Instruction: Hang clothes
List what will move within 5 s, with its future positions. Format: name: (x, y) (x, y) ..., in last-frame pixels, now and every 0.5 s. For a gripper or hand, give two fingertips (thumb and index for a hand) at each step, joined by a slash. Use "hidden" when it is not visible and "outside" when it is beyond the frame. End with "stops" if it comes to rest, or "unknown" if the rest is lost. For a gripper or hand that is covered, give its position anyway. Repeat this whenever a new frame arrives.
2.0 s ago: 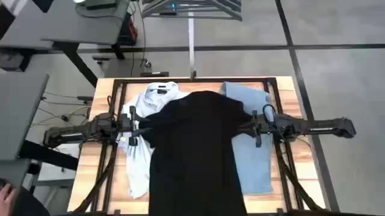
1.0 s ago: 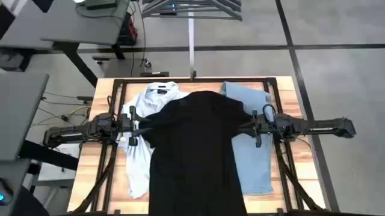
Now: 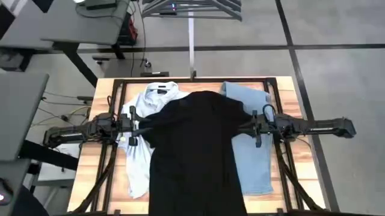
gray clothes hanger: (192, 9) (192, 9) (192, 9) (192, 9) (192, 9) (192, 9) (192, 9) (196, 5) (200, 6) (196, 20) (189, 61)
left gripper: (151, 120)/(151, 130) (151, 120)/(151, 130) (150, 117)/(150, 126) (143, 102)/(145, 108) (140, 98)/(142, 103) (136, 94)/(139, 97) (135, 93)/(139, 96) (135, 93)/(139, 96) (135, 93)/(139, 96) (137, 94)/(140, 97) (129, 89)/(134, 94)
right gripper: (238, 126)/(238, 131) (238, 126)/(237, 131) (241, 122)/(240, 126) (254, 94)/(252, 97) (250, 55)/(247, 60) (246, 16)/(242, 22) (237, 11)/(232, 18) (233, 13)/(231, 18) (239, 16)/(238, 19) (243, 28)/(242, 31) (233, 59)/(232, 62)
hand on the right: outside outside outside outside outside (291, 194)/(297, 184) (279, 189)/(285, 179) (279, 188)/(285, 180) outside outside outside

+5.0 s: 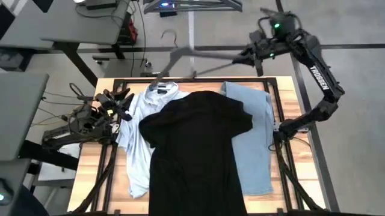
gray clothes hanger: (189, 61) (175, 96) (180, 104) (185, 112) (189, 120) (189, 122) stops
left gripper: (129, 89)/(134, 94) (134, 83)/(140, 89) (139, 84)/(144, 90) (143, 85)/(148, 90) (148, 86)/(153, 91) (147, 85)/(152, 89) (147, 83)/(151, 88) stops
right gripper: (233, 59)/(232, 62) (214, 86)/(214, 89) (216, 90)/(217, 93) (218, 94)/(220, 97) (220, 98)/(223, 101) (228, 61)/(226, 66) (235, 24)/(230, 32) (237, 5)/(229, 14) (231, 9)/(224, 20) (231, 14)/(224, 24) (226, 17)/(223, 22)
hand on the right: outside outside outside outside outside outside outside (272, 178)/(279, 170) (268, 188)/(274, 180) (267, 193)/(273, 184) (266, 191)/(271, 183)

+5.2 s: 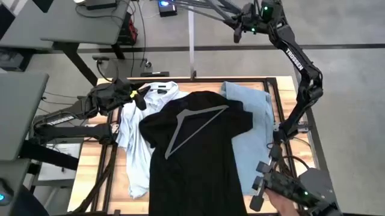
gray clothes hanger: (195, 3) (184, 33) (176, 71) (169, 113) (176, 122) (182, 130) (186, 136) stops
left gripper: (146, 82)/(150, 86) (144, 80)/(148, 84) (140, 71)/(145, 76) (136, 61)/(142, 66) (142, 60)/(148, 65) (148, 59)/(154, 63) (152, 62)/(158, 66) stops
right gripper: (224, 19)/(223, 22) (217, 35)/(216, 38) (208, 60)/(208, 63) (199, 88)/(200, 91) (220, 54)/(216, 57) (240, 20)/(232, 23) (247, 2)/(238, 7) (240, 3)/(233, 12) (236, 4)/(229, 13) (231, 9)/(224, 18) (228, 7)/(222, 17)
hand on the right: (265, 190)/(271, 182) outside outside outside outside outside (279, 177)/(285, 168) (275, 174)/(280, 165) (271, 174)/(273, 162) (266, 177)/(270, 165) (262, 179)/(263, 165)

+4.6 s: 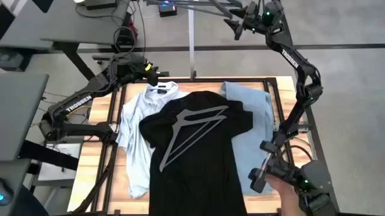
gray clothes hanger: (191, 2) (194, 2) (194, 2) (188, 9) (182, 21) (173, 57) (158, 90) (165, 110) (172, 130) (175, 137) (175, 138)
left gripper: (152, 65)/(159, 68) (152, 65)/(159, 68) (152, 65)/(159, 68) (152, 59)/(158, 63) (151, 54)/(157, 58) (143, 51)/(150, 56) (140, 56)/(147, 61) (145, 64)/(150, 68) (149, 72)/(153, 75) (159, 84)/(164, 89) (163, 87)/(170, 91)
right gripper: (229, 10)/(223, 20) (228, 7)/(221, 17) (225, 12)/(223, 15) (221, 17)/(220, 20) (217, 26)/(216, 29) (209, 53)/(209, 56) (196, 84)/(196, 87) (199, 101)/(200, 104) (203, 118)/(205, 121) (211, 113)/(218, 118) (213, 93)/(221, 103)
hand on the right: (265, 178)/(269, 166) (261, 179)/(261, 164) (263, 183)/(266, 171) (262, 195)/(266, 185) (260, 205)/(266, 196) outside outside outside outside outside outside

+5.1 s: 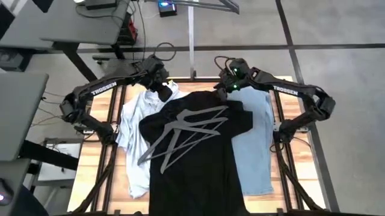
gray clothes hanger: (189, 124) (189, 124) (189, 124) (189, 125) (189, 128) (189, 141) (189, 153) stops
gray clothes hanger: (187, 138) (187, 138) (187, 138) (187, 138) (186, 141) (188, 154) (192, 166) stops
gray clothes hanger: (175, 138) (175, 138) (175, 138) (175, 138) (174, 139) (173, 144) (173, 149) (173, 149) (173, 149) (173, 148) (177, 140)
left gripper: (163, 88)/(171, 91) (162, 93)/(170, 93) (164, 100)/(172, 98) (168, 107)/(175, 104) (169, 109)/(176, 106) (169, 108)/(175, 105) (163, 114)/(171, 110) (153, 133)/(161, 127) (142, 153)/(152, 144) (146, 155)/(153, 150) (152, 145)/(156, 143)
right gripper: (213, 88)/(221, 100) (210, 95)/(217, 103) (201, 103)/(208, 109) (190, 112)/(196, 117) (193, 120)/(198, 124) (198, 135)/(203, 139) (203, 144)/(208, 147) (209, 138)/(216, 142) (216, 133)/(223, 137) (218, 131)/(225, 136) (219, 122)/(226, 127)

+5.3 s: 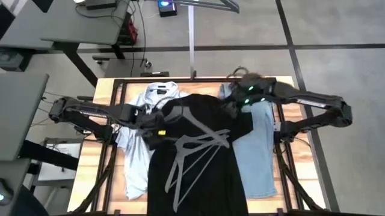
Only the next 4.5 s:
gray clothes hanger: (182, 127) (189, 105) (191, 93) (190, 86) (188, 83) (187, 81) (187, 83) (205, 74) (205, 80) (206, 85)
left gripper: (153, 133)/(157, 131) (162, 111)/(165, 110) (164, 101)/(167, 100) (164, 96)/(167, 95) (164, 94)/(167, 93) (164, 92)/(168, 90) (165, 95)/(172, 85) (162, 95)/(168, 84) (160, 98)/(168, 89) (159, 101)/(168, 94)
right gripper: (220, 107)/(227, 114) (231, 87)/(228, 94) (232, 85)/(229, 91) (229, 83)/(226, 88) (224, 83)/(221, 87) (220, 86)/(219, 89) (222, 86)/(220, 89) (231, 77)/(230, 80) (231, 81)/(231, 84) (232, 86)/(231, 89)

